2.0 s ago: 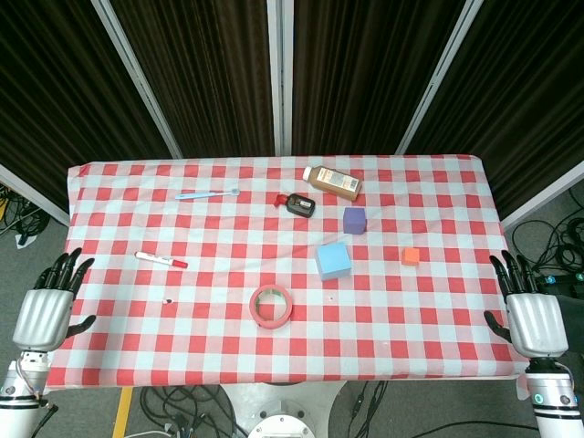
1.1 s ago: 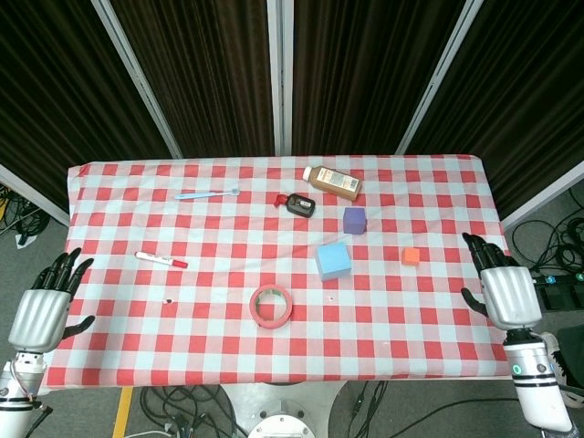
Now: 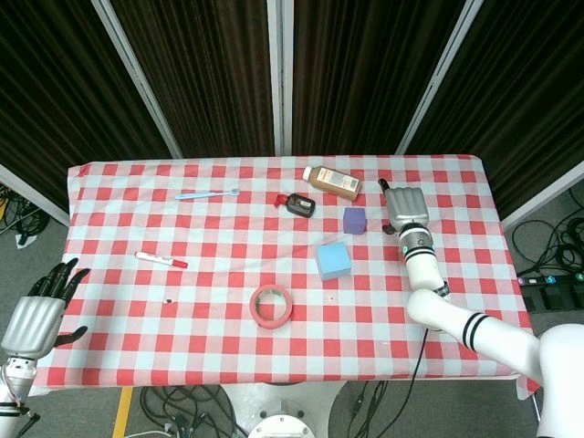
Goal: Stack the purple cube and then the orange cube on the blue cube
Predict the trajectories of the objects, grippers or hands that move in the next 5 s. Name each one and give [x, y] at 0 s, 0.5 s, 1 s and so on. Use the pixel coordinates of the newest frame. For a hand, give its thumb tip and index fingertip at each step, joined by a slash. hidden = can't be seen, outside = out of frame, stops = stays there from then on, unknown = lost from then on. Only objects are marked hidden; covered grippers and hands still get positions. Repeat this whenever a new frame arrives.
purple cube: [354, 220] [354, 220] [354, 220] [354, 220] [352, 219] [342, 210] [358, 244] [350, 248] [344, 252] [337, 251] [339, 254]
right robot hand: [383, 227]/[380, 180] [360, 228]/[362, 190] [359, 228]/[360, 192] [357, 232]/[358, 201] [355, 228]/[355, 200] [349, 222]/[346, 190] [367, 256]/[359, 224] [357, 260]/[353, 228] [349, 264]/[347, 233] [341, 263]/[339, 232] [344, 266]/[341, 235]

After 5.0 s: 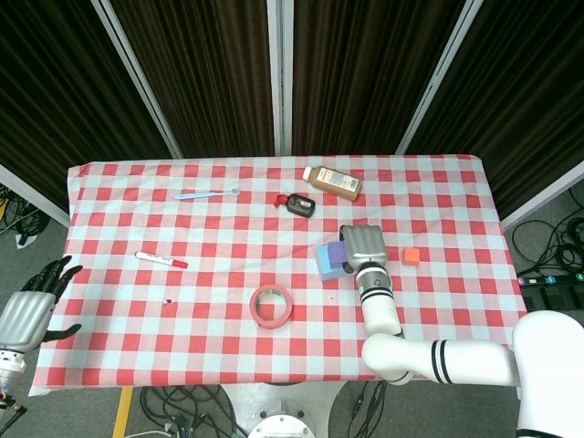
orange cube: [411, 256] [411, 256] [411, 256] [411, 256] [411, 256] [411, 256] [411, 256] hidden [401, 245] [373, 239] [351, 240]
left robot hand: [80, 325]/[82, 266] [80, 324]/[81, 266] [82, 323]/[82, 264] [87, 324]/[89, 264] [91, 326]/[95, 267] [91, 327]/[96, 268] [89, 327]/[93, 267] [89, 325]/[93, 266] stops
right robot hand: [344, 266]/[341, 235] [342, 265]/[338, 230] [341, 263]/[333, 220] [385, 248]/[380, 202] [412, 255]/[411, 218] [412, 266]/[411, 235] [412, 266]/[412, 239] [406, 265]/[409, 240] [401, 255]/[400, 230] [375, 250]/[372, 223] [352, 250]/[349, 224]

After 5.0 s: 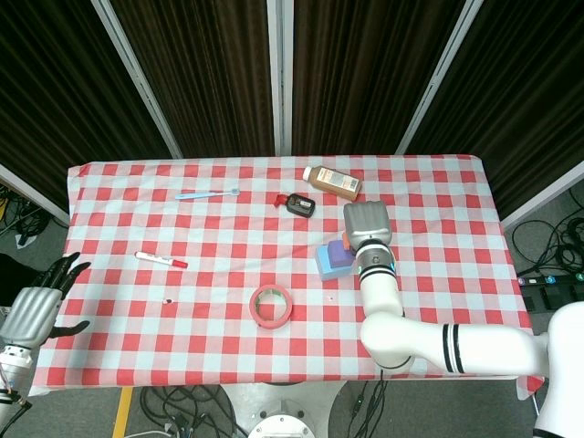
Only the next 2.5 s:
right robot hand: [352, 250]/[349, 224] [346, 253]/[341, 227] [339, 253]/[334, 228] [340, 254]/[335, 225] [354, 247]/[346, 202] [402, 224]/[397, 169]

